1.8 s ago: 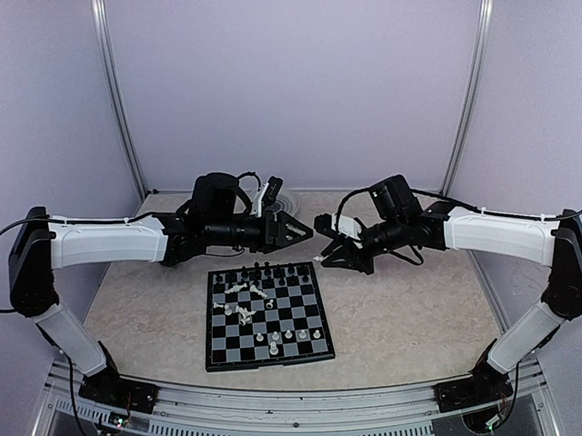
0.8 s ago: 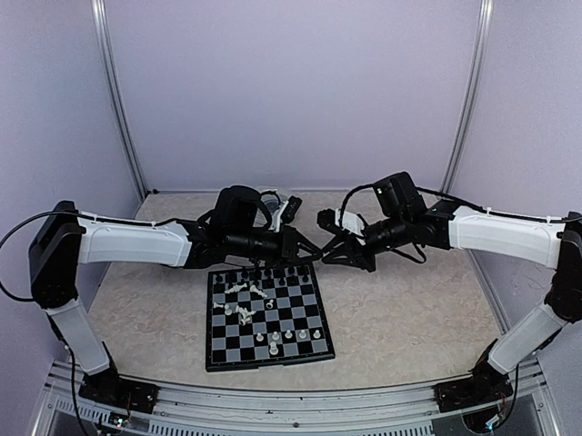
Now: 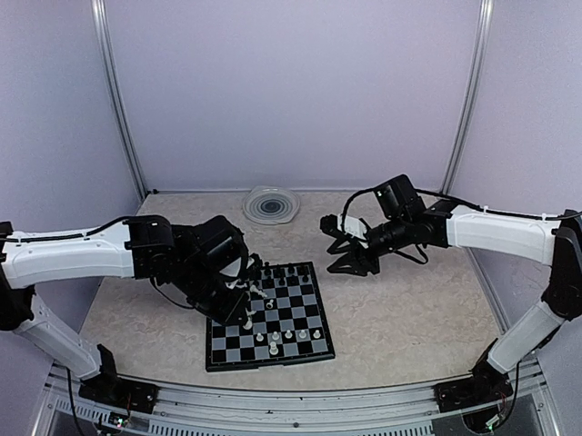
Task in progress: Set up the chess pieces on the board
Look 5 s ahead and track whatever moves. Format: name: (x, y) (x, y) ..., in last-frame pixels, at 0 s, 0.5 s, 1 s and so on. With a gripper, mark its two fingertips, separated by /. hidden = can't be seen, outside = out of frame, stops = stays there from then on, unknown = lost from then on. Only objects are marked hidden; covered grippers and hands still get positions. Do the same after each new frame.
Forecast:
white chess bishop: (247, 322) (246, 349) (248, 352) stops
white chess rook: hidden hidden hidden hidden hidden (228, 310) (228, 310) (228, 310) (223, 326) (216, 349) (215, 354)
robot's left gripper: (242, 320)/(245, 321) (242, 348)/(245, 349) (245, 350)/(248, 352) (239, 348)/(251, 355) (228, 293)/(247, 300) (211, 290)/(227, 295) (219, 301)/(233, 306) (224, 306)/(232, 309) (220, 303)/(225, 305) (216, 343)/(221, 345) (216, 351)/(221, 353)
robot's right gripper: (330, 269)/(330, 252) (330, 275)/(331, 257) (330, 278)/(330, 260) (330, 281)/(330, 264) (330, 284)/(330, 267) (330, 285)/(330, 268) (330, 287)/(330, 270) (331, 290)/(330, 273) (331, 292)/(330, 275) stops

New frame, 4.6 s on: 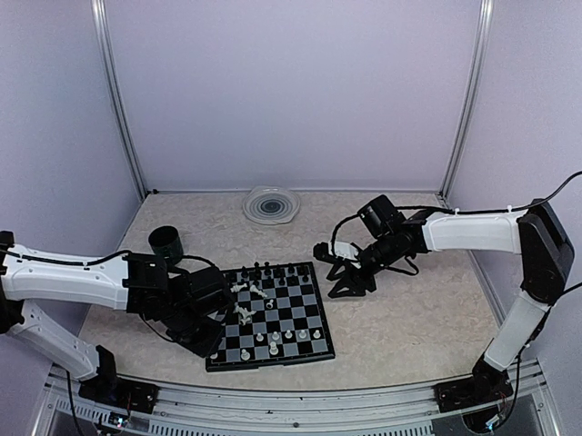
white chess pawn: hidden hidden hidden hidden hidden (218, 305) (218, 305) (218, 306) (218, 306) (219, 306) (233, 291)
robot's left gripper: (211, 348)/(216, 351) (216, 352)/(221, 354) (216, 352)/(221, 354) (210, 348)/(224, 355) (210, 292)/(226, 297) (215, 291)/(228, 296) (206, 299)/(221, 305) (210, 303)/(218, 305) (216, 302)/(219, 302) (216, 303)/(218, 303) (228, 290)/(229, 290)
robot's right gripper: (331, 295)/(330, 279) (330, 296)/(329, 279) (330, 297)/(329, 280) (330, 297)/(329, 281) (330, 296)/(329, 280) (330, 296)/(329, 280) (331, 297)/(329, 280) (331, 297)/(330, 281) (330, 298)/(329, 282) (317, 293)/(315, 277) (288, 279)/(287, 264)

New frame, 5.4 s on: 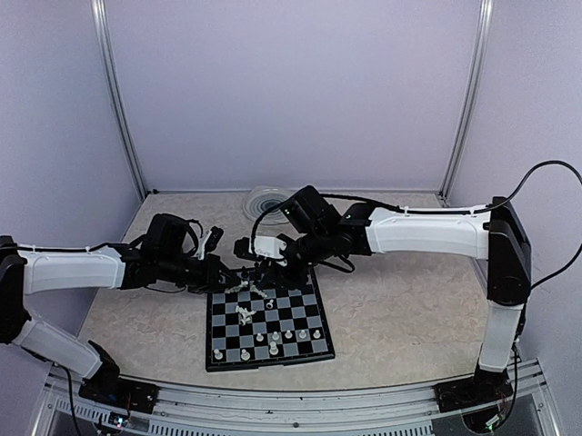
white chess pawn: (244, 284) (246, 283) (245, 287) (244, 291) (240, 334) (242, 338) stops
robot's left gripper: (238, 281)/(239, 281) (242, 281)/(243, 281) (244, 281)/(245, 280) (225, 260)/(236, 257) (169, 227)/(184, 224) (165, 223)/(181, 220) (167, 224)/(182, 221) stops
robot's right gripper: (260, 287)/(261, 272) (251, 287)/(251, 274) (249, 285)/(249, 280) (248, 291)/(248, 289) (243, 336)/(243, 334) (244, 337)/(243, 335) (247, 337)/(246, 335) (247, 340)/(247, 338) (248, 340)/(247, 337) (253, 344)/(250, 336) (253, 346)/(249, 334)

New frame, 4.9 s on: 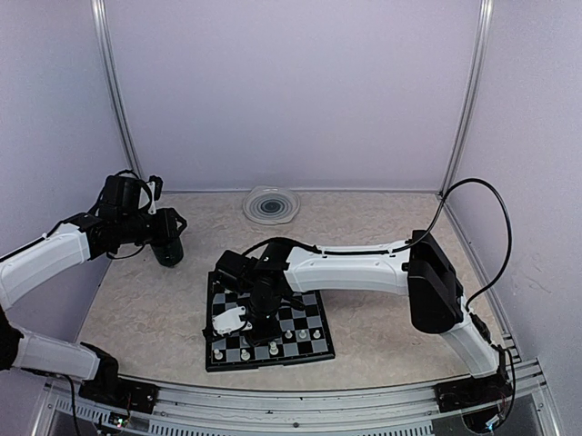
white chess rook: hidden hidden hidden hidden hidden hidden hidden hidden (242, 288) (249, 281) (253, 278)
robot's left gripper: (169, 226)/(185, 223) (185, 233)/(199, 232) (226, 276)/(241, 282) (222, 284)/(237, 292) (224, 285)/(239, 293) (226, 290)/(239, 297) (230, 293)/(237, 297) (231, 297)/(236, 300) (232, 289)/(237, 292) (241, 285)/(245, 288) (243, 287)/(247, 290)
robot's right gripper: (253, 346)/(249, 336) (269, 316)/(264, 300) (333, 289)/(333, 276) (327, 288)/(327, 275) (327, 288)/(327, 275) (327, 288)/(327, 276) (327, 290)/(326, 277) (324, 289)/(323, 278) (297, 261)/(298, 253) (272, 269)/(273, 266) (263, 279)/(263, 277)

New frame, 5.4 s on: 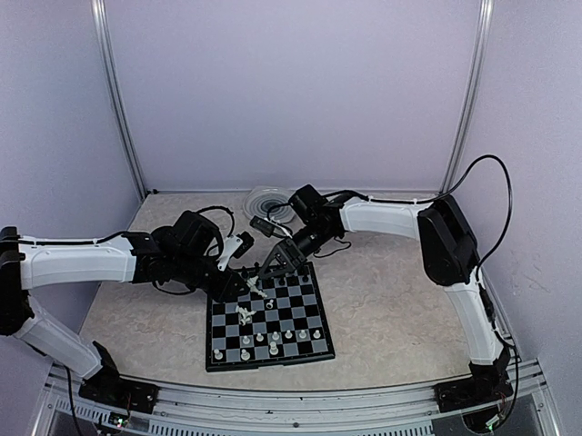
white chess rook: (253, 280) (253, 280) (273, 260) (303, 288) (321, 329) (322, 342) stops
robot's left gripper: (244, 288)/(248, 291) (244, 288)/(248, 291) (244, 288)/(248, 291) (242, 286)/(246, 289) (239, 284)/(243, 286) (239, 286)/(243, 289) (240, 289)/(244, 292) (245, 297)/(249, 299) (255, 312)/(258, 314) (258, 315)/(260, 317) (257, 315)/(261, 318)
robot's right gripper: (260, 278)/(260, 277) (259, 279)/(259, 279) (269, 267)/(269, 267) (311, 273)/(311, 270) (328, 335)/(327, 331) (325, 343)/(324, 340) (324, 348)/(320, 340) (311, 323)/(307, 309) (278, 299)/(273, 281) (266, 319)/(258, 301) (265, 316)/(263, 310)

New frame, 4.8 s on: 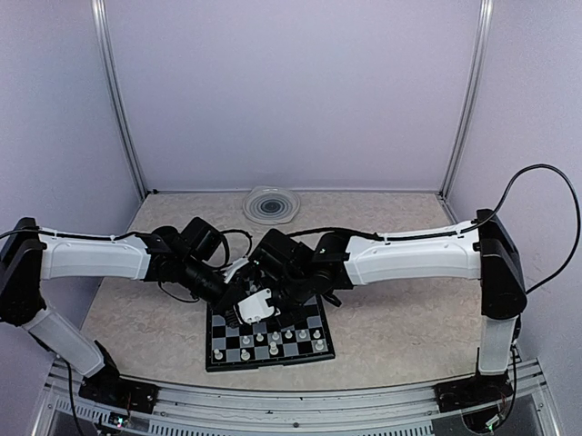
white chess knight: hidden hidden hidden hidden hidden hidden hidden (296, 269) (270, 288) (247, 339) (235, 355)
robot's left gripper: (258, 317)/(260, 318) (253, 293)/(259, 298) (277, 249)/(287, 261) (302, 253)/(307, 259) (297, 261)/(303, 269) (296, 267)/(299, 272) (297, 268)/(300, 274) (297, 271)/(298, 272) (257, 288)/(258, 289) (241, 344)/(242, 345) (228, 356)/(229, 357)
robot's right gripper: (265, 320)/(261, 311) (274, 303)/(273, 298) (297, 270)/(296, 266) (300, 275)/(298, 272) (301, 277)/(299, 274) (300, 276)/(299, 273) (300, 278)/(298, 274) (303, 285)/(296, 270) (318, 266)/(320, 232) (320, 264)/(326, 229) (320, 265)/(326, 230)

